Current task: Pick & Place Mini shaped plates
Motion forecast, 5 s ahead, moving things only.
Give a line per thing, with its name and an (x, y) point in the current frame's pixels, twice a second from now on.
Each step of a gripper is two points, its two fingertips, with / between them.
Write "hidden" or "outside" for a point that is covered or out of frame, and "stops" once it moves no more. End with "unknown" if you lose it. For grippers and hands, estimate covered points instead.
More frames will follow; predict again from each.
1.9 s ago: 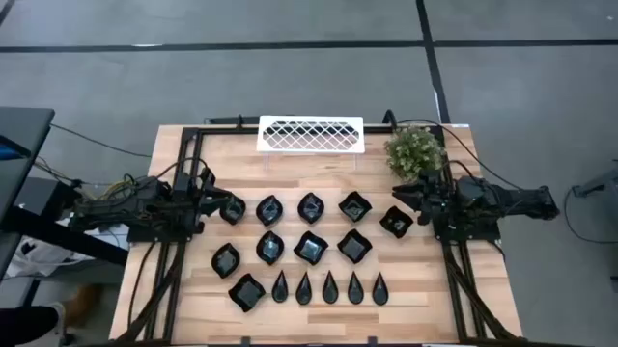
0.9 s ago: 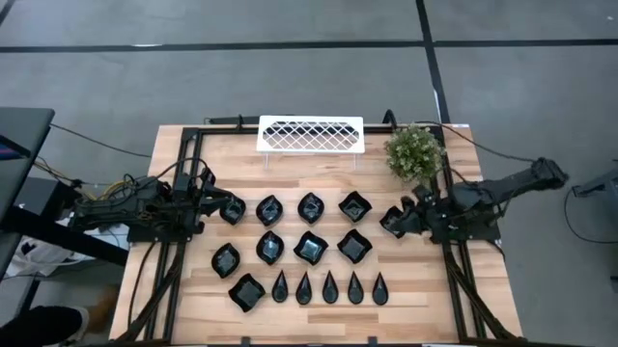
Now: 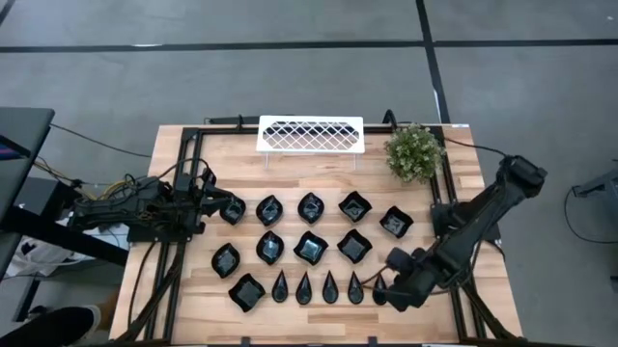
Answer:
black teardrop mini plate: (380, 290) (380, 290) (380, 290) (380, 290) (380, 290) (380, 290) (380, 290) (376, 289) (365, 281) (354, 269) (343, 241)
right gripper: (388, 301)/(384, 294) (385, 301)/(380, 293) (383, 300)/(379, 292) (383, 300)/(379, 291) (383, 299)/(379, 291) (383, 298)/(379, 291) (382, 297)/(378, 291) (378, 293)/(375, 289) (366, 280)/(364, 276) (355, 263)/(354, 259) (345, 235)/(345, 231)

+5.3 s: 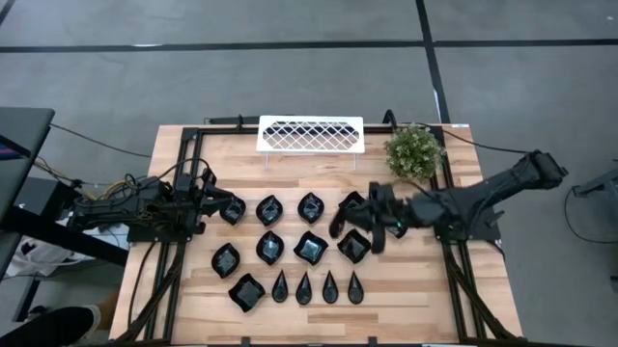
black teardrop mini plate: (337, 224) (339, 172) (343, 145) (337, 133) (340, 135) (343, 136) stops
right gripper: (340, 218)/(340, 214) (342, 170)/(342, 166) (345, 147)/(344, 143) (337, 136)/(336, 132) (339, 136)/(339, 132) (342, 137)/(341, 133) (343, 137)/(342, 134) (345, 138)/(343, 134) (346, 138)/(343, 133) (345, 137)/(341, 131) (342, 138)/(336, 131)

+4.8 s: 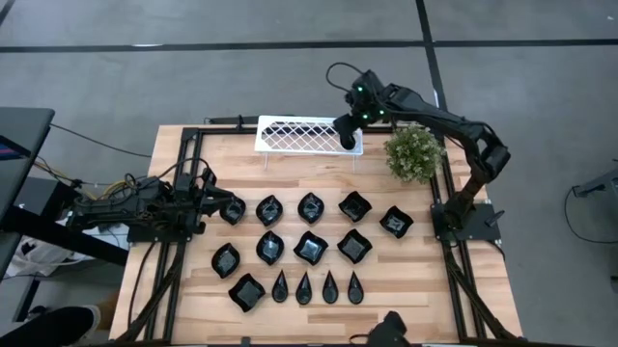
right gripper: (343, 136)/(338, 129) (340, 142)/(334, 133) (343, 142)/(337, 134) (344, 143)/(338, 135) (344, 143)/(339, 135) (345, 144)/(339, 136) (348, 144)/(341, 136) (350, 143)/(344, 135) (357, 148)/(351, 141) stops

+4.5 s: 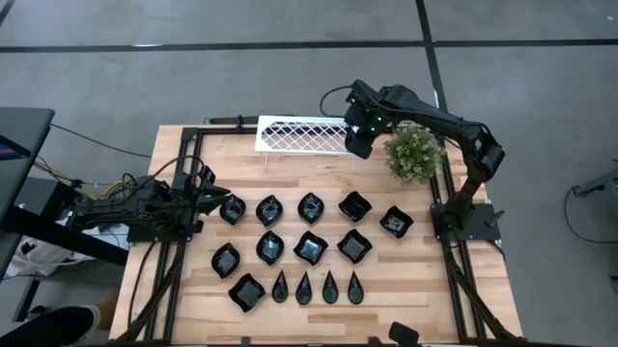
right gripper: (357, 149)/(351, 142) (357, 149)/(351, 141) (357, 148)/(351, 141) (356, 147)/(349, 140) (353, 147)/(346, 140) (356, 152)/(348, 145) (358, 215)/(348, 209) (365, 264)/(354, 257) (374, 281)/(365, 273) (391, 295)/(383, 286) (390, 299)/(382, 290)

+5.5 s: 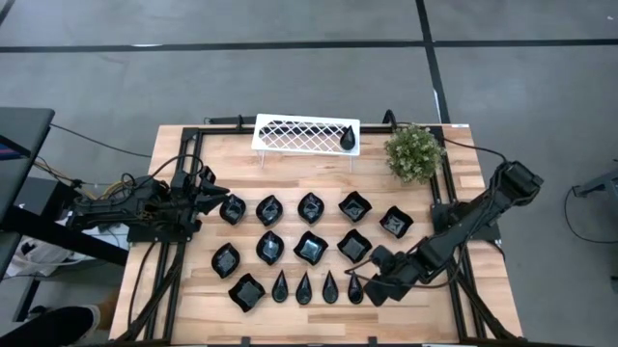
right gripper: (373, 299)/(366, 289) (369, 298)/(362, 289) (364, 298)/(358, 289) (360, 298)/(354, 288) stops

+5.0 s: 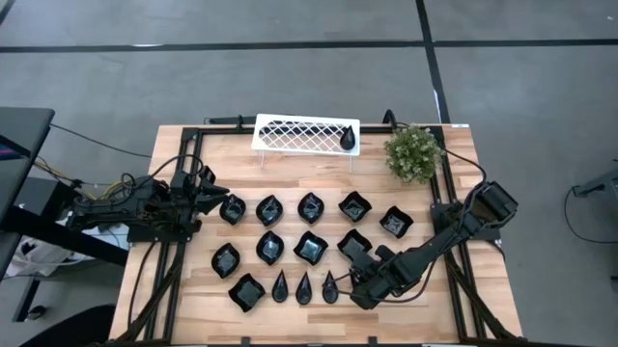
black teardrop mini plate: (358, 287) (358, 287) (359, 287) (342, 271) (325, 220) (335, 160) (344, 137) stops
right gripper: (359, 294)/(356, 290) (359, 294)/(356, 290) (360, 293)/(357, 289) (345, 275)/(342, 271) (329, 222)/(328, 219) (337, 163)/(336, 159) (344, 140)/(344, 136) stops

